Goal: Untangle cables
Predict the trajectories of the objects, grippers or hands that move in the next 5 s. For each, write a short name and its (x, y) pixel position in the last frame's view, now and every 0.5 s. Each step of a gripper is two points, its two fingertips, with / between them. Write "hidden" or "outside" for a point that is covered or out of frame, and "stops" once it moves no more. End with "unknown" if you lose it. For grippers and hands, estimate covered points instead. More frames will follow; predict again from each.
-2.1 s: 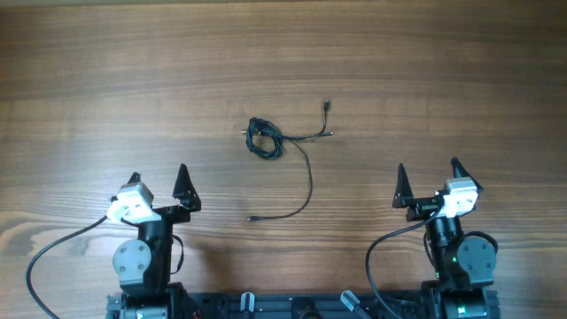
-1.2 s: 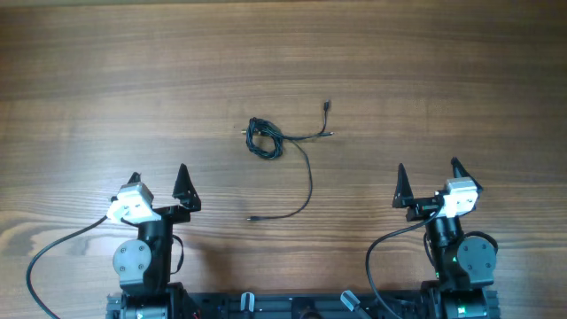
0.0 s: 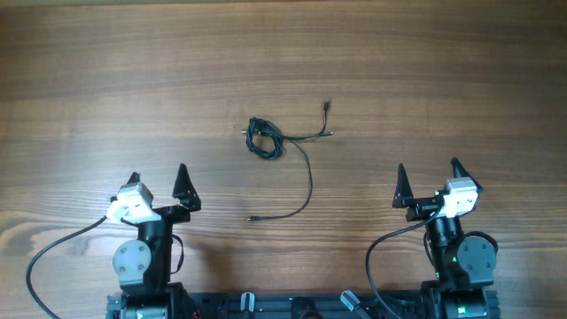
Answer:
black cable bundle: (278, 149) (278, 149) (278, 149) (278, 150) (276, 154) (274, 158) (270, 160) (260, 156) (260, 155) (263, 155) (274, 154)
robot's left gripper: (138, 174)/(182, 166) (159, 153)/(201, 150) (232, 113)/(270, 116) (238, 122)/(263, 121) (241, 140)/(258, 134) (252, 153)/(265, 147) (237, 148)/(238, 147) (236, 145)/(237, 145) (237, 143)/(238, 142) (247, 145)/(248, 145) (267, 143)/(269, 143)
robot's right gripper: (402, 165)/(451, 159) (401, 165)/(451, 159) (401, 165)/(451, 159) (402, 165)/(451, 159) (401, 165)/(451, 159) (401, 165)/(451, 159) (401, 165)/(451, 159) (395, 166)/(438, 160) (373, 175)/(384, 180) (341, 151)/(356, 143) (285, 184)/(295, 180)

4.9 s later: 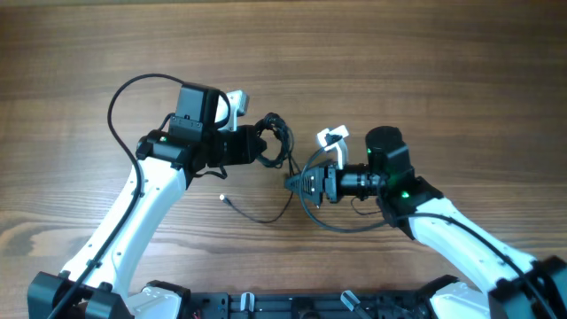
black cable bundle: (274, 155) (277, 149) (283, 146) (300, 151) (313, 144) (276, 135) (279, 154) (296, 172) (311, 182) stops
robot's left gripper: (263, 145)/(264, 145) (265, 141)/(266, 141) (264, 141)/(265, 140) (288, 151)/(289, 152) (310, 158)/(311, 158) (268, 140)/(268, 139) (262, 161)/(263, 161) (275, 167)/(275, 168) (301, 185)/(301, 186) (304, 188)/(304, 189) (312, 201)/(312, 202)
robot's right gripper: (285, 183)/(295, 178) (288, 173)/(288, 173) (281, 158)/(281, 158) (293, 146)/(293, 146) (301, 134)/(302, 135) (288, 136)/(307, 144) (309, 131)/(323, 128) (302, 148)/(304, 146) (301, 147)/(302, 150) (303, 122)/(303, 137) (341, 93)/(348, 113)

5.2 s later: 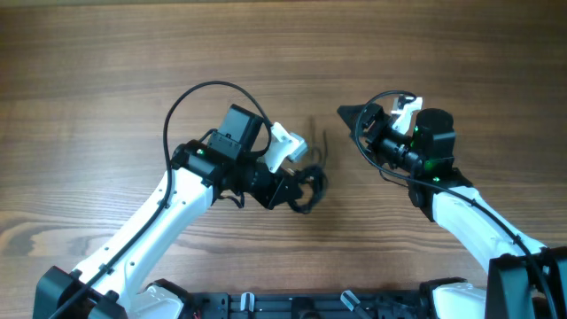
black cable bundle: (310, 180) (294, 174) (289, 174) (285, 162) (279, 145) (283, 141) (293, 143) (295, 141) (286, 133) (277, 126) (283, 129)
robot's left gripper: (301, 194)/(301, 195) (267, 182)/(268, 183) (274, 192)/(275, 193) (268, 179)/(268, 180) (260, 152)/(261, 152) (285, 163)/(285, 163) (300, 165)/(301, 165) (281, 151)/(281, 151) (256, 136)/(257, 135) (282, 142)/(282, 142) (290, 146)/(290, 146)
robot's right gripper: (340, 109)/(351, 131) (318, 135)/(331, 155) (289, 139)/(302, 161) (298, 150)/(298, 150) (283, 159)/(283, 159) (284, 151)/(284, 151) (292, 148)/(293, 148) (280, 131)/(295, 152) (294, 142)/(306, 173) (292, 152)/(295, 165) (295, 150)/(296, 160)

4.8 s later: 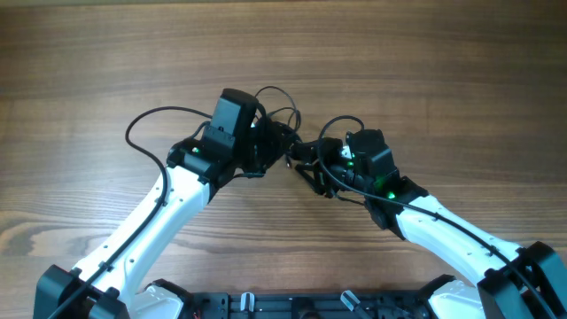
black cable bundle: (283, 128) (282, 131) (280, 134) (280, 134) (281, 136) (283, 139) (281, 141) (278, 155) (272, 152) (275, 141) (271, 150)
robot's left gripper: (288, 144)/(288, 144) (283, 151)/(297, 139) (236, 165)/(247, 153) (252, 165)/(262, 141) (270, 165)/(277, 148) (278, 156)/(278, 155) (255, 181)/(256, 181) (261, 166)/(261, 166) (249, 158)/(250, 157) (263, 160)/(263, 160) (253, 172)/(253, 172)
robot's right gripper: (293, 148)/(297, 166) (296, 154)/(296, 156) (296, 154)/(297, 156) (296, 154)/(297, 156) (296, 155)/(297, 157) (299, 154)/(300, 155) (292, 147)/(293, 148) (330, 129)/(334, 138) (280, 164)/(299, 161) (269, 173)/(281, 163) (268, 169)/(269, 168)

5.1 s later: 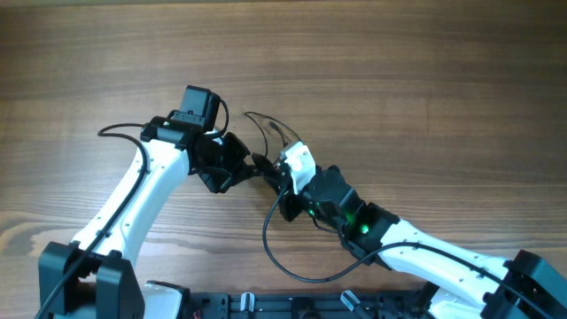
black cable bundle: (269, 153) (299, 123) (302, 131) (304, 134) (296, 134) (287, 134) (279, 135) (281, 135) (273, 137) (259, 144) (253, 159)
robot's left gripper: (249, 176)/(250, 176) (248, 175)/(271, 158) (251, 148)/(283, 136) (268, 144)/(300, 136) (263, 139)/(300, 133) (225, 144)/(259, 139) (157, 130)/(195, 115) (220, 159)/(252, 138) (260, 163)/(281, 143) (240, 158)/(242, 157) (243, 174)/(245, 175)
robot's right gripper: (268, 172)/(269, 171) (295, 142)/(297, 142) (303, 144)/(304, 144) (303, 149)/(304, 149) (295, 150)/(296, 150) (290, 151)/(291, 151) (298, 148)/(299, 149) (298, 145)/(298, 146) (282, 136)/(283, 137) (279, 151)/(288, 161) (278, 149)/(296, 155)

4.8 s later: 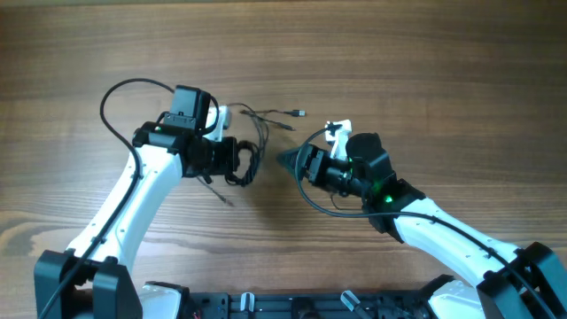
black cable bundle: (248, 152) (260, 171) (264, 176) (254, 170) (252, 168) (235, 158) (233, 159) (239, 165) (237, 168) (236, 165) (235, 161)
robot's left gripper: (235, 163)/(237, 163) (250, 183)/(252, 183) (263, 178)/(265, 178) (244, 155)/(246, 155) (255, 156)/(257, 156) (207, 148)/(209, 147) (213, 157)/(215, 156) (222, 160)/(224, 159) (220, 163)/(222, 162) (188, 151)/(190, 150) (210, 150)/(212, 149)
robot's right gripper: (278, 155)/(297, 163) (278, 148)/(295, 150) (276, 161)/(283, 161) (264, 163)/(264, 163) (266, 165)/(267, 166) (262, 163)/(284, 162) (238, 181)/(263, 154) (251, 156)/(252, 156) (257, 168)/(258, 167) (257, 169)/(277, 158) (245, 171)/(270, 145)

